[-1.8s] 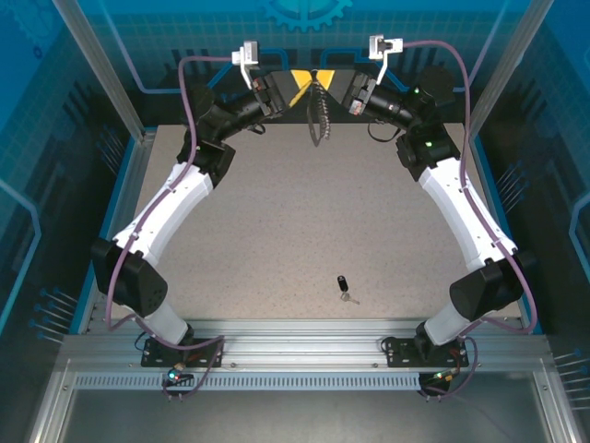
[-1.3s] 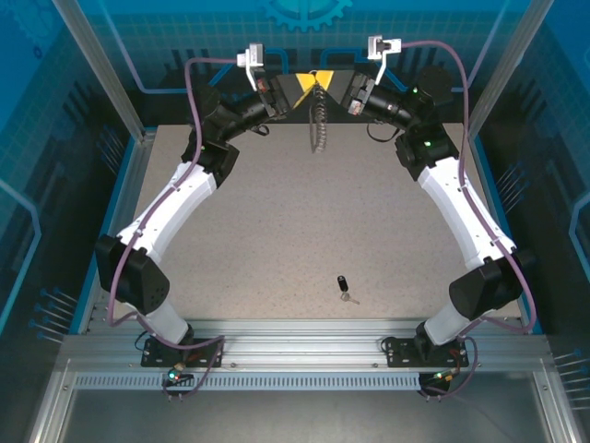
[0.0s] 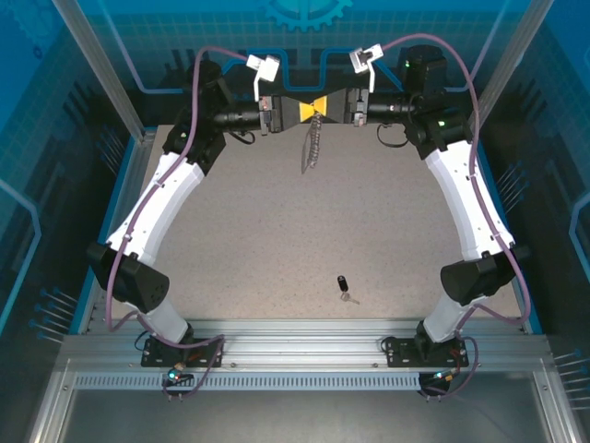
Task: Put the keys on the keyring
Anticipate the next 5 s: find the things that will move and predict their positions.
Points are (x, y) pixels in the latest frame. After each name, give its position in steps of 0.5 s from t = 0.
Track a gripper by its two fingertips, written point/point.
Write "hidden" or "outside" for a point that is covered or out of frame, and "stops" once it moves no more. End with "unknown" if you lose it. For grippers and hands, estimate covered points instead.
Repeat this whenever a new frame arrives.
metal plate with keyrings: (312, 139) (310, 141) (314, 135) (313, 122) (312, 108) (310, 102) (307, 107) (308, 109) (306, 112) (297, 117) (283, 125)
robot's left gripper: (313, 110)/(313, 111) (312, 113)/(312, 113) (300, 101)/(306, 101) (300, 75)/(300, 72) (307, 75)/(307, 72) (305, 71)/(304, 67) (304, 69)/(304, 66) (305, 75)/(305, 74) (302, 79)/(302, 79) (300, 88)/(301, 88) (283, 85)/(283, 85)
robot's right gripper: (315, 106)/(318, 106) (315, 108)/(315, 108) (319, 102)/(319, 102) (325, 66)/(325, 66) (319, 62)/(319, 62) (317, 65)/(317, 65) (313, 69)/(313, 69) (312, 72)/(312, 72) (332, 74)/(335, 75) (331, 92)/(335, 92) (328, 103)/(332, 100)

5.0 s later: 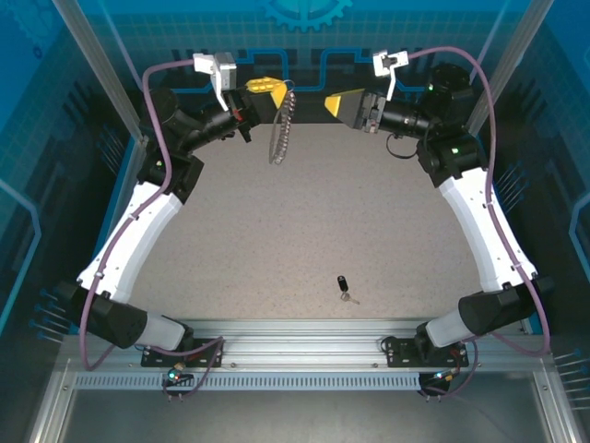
metal plate with keyrings: (283, 125) (294, 117) (300, 122) (304, 127) (306, 122) (307, 115) (305, 109) (303, 102) (303, 99) (309, 102) (312, 103)
robot's left gripper: (283, 85)/(283, 85) (284, 88)/(284, 88) (289, 91)/(289, 91) (295, 95)/(295, 96) (296, 96)/(297, 96) (290, 77)/(295, 82) (295, 72)/(298, 74) (299, 68)/(301, 70) (301, 68)/(302, 69) stops
robot's right gripper: (328, 103)/(332, 101) (314, 93)/(318, 90) (303, 88)/(306, 84) (299, 94)/(301, 91) (300, 97)/(300, 97) (310, 80)/(310, 80) (314, 62)/(314, 62) (308, 62)/(308, 62) stops

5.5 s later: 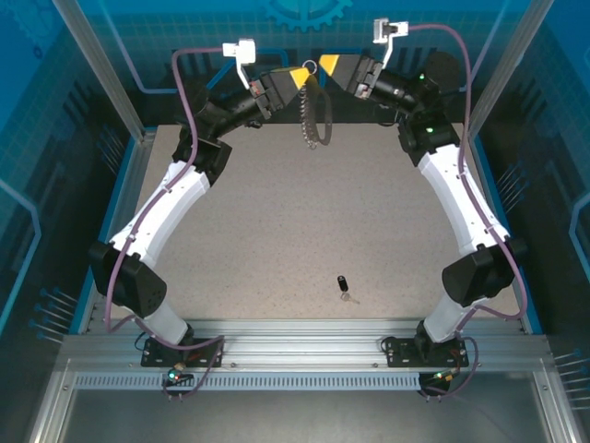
metal plate with keyrings: (315, 108) (308, 115) (309, 128) (313, 138) (313, 143) (313, 141) (311, 140) (312, 142) (313, 144) (312, 139) (311, 133)
robot's left gripper: (305, 71)/(305, 71) (306, 87)/(306, 87) (307, 100)/(307, 100) (307, 109)/(307, 109) (308, 114)/(308, 114) (308, 114)/(308, 114) (308, 114)/(308, 114) (308, 114)/(308, 114) (308, 114)/(308, 114) (308, 114)/(308, 114) (293, 95)/(298, 98)
robot's right gripper: (322, 61)/(323, 61) (332, 67)/(337, 63) (317, 95)/(321, 90) (323, 98)/(328, 95) (318, 107)/(320, 103) (314, 113)/(316, 109) (317, 111)/(319, 108) (319, 104)/(320, 101) (314, 109)/(315, 106) (313, 112)/(313, 112) (317, 101)/(317, 101)

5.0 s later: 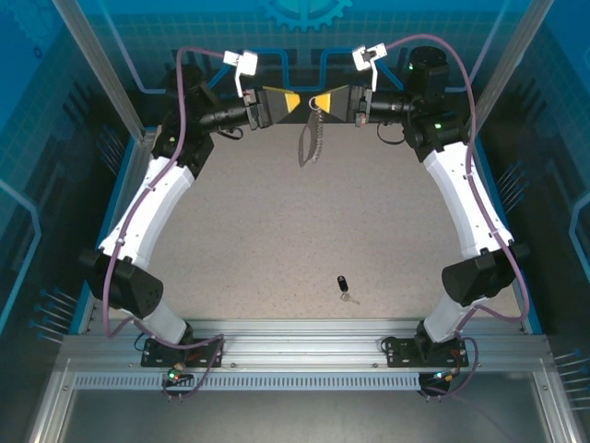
metal plate with keyrings: (311, 133) (316, 110) (322, 92) (312, 99) (308, 105) (311, 104) (317, 106) (313, 116) (312, 130) (315, 136) (316, 136)
robot's left gripper: (294, 96)/(299, 99) (296, 77)/(297, 78) (307, 71)/(307, 72) (306, 63)/(306, 65) (308, 64)/(308, 65) (309, 63)/(309, 63) (312, 71)/(312, 71) (312, 83)/(312, 83) (313, 93)/(313, 94) (313, 98)/(313, 99) (299, 85)/(302, 92)
robot's right gripper: (317, 102)/(317, 102) (323, 70)/(323, 70) (326, 57)/(326, 57) (317, 63)/(317, 63) (315, 65)/(315, 65) (315, 63)/(315, 63) (350, 57)/(351, 58) (335, 92)/(338, 87) (323, 104)/(326, 97) (319, 104)/(319, 102) (320, 105)/(320, 105)

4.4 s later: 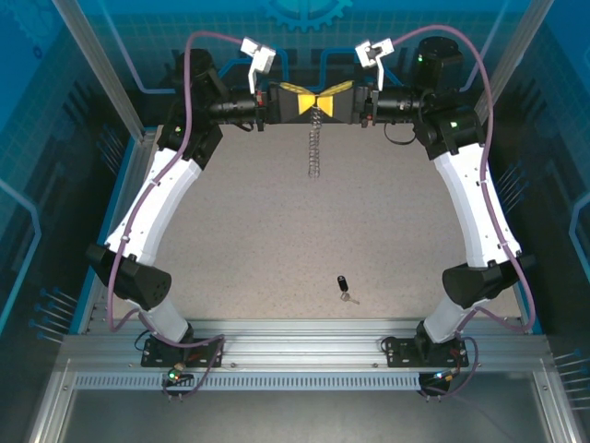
metal plate with keyrings: (314, 137) (316, 136) (318, 122) (317, 112) (314, 110) (313, 112) (311, 100) (313, 119) (311, 126) (309, 130) (311, 132)
robot's left gripper: (313, 98)/(313, 98) (308, 91)/(310, 97) (288, 79)/(290, 83) (304, 83)/(304, 87) (305, 79)/(305, 83) (307, 77)/(308, 80) (306, 75)/(306, 76) (308, 97)/(308, 97) (306, 104)/(307, 104) stops
robot's right gripper: (319, 104)/(320, 101) (318, 107)/(318, 107) (324, 87)/(324, 87) (323, 71)/(323, 71) (315, 73)/(315, 73) (310, 77)/(310, 77) (312, 75)/(312, 74) (339, 84)/(341, 84) (318, 100)/(319, 97) (313, 103)/(314, 102) (313, 103)/(313, 103)

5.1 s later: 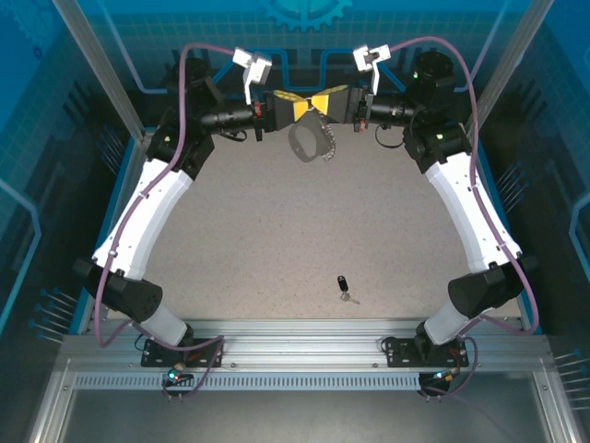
metal plate with keyrings: (312, 133) (308, 133) (317, 126) (313, 130) (309, 131) (305, 131) (312, 128) (310, 129) (302, 132) (305, 129) (298, 130)
robot's left gripper: (307, 105)/(307, 105) (306, 100)/(308, 105) (297, 92)/(304, 101) (299, 90)/(304, 98) (301, 93)/(305, 102) (302, 95)/(305, 102) (303, 100)/(306, 105) (303, 98)/(305, 101) (304, 97)/(304, 97) (296, 99)/(296, 99) (290, 100)/(290, 100)
robot's right gripper: (313, 102)/(313, 102) (315, 99)/(315, 99) (318, 97)/(318, 97) (317, 94)/(317, 94) (314, 96)/(314, 96) (310, 97)/(310, 97) (310, 96)/(310, 96) (310, 96)/(310, 96) (311, 94)/(311, 94) (317, 85)/(322, 87) (305, 97)/(316, 99)

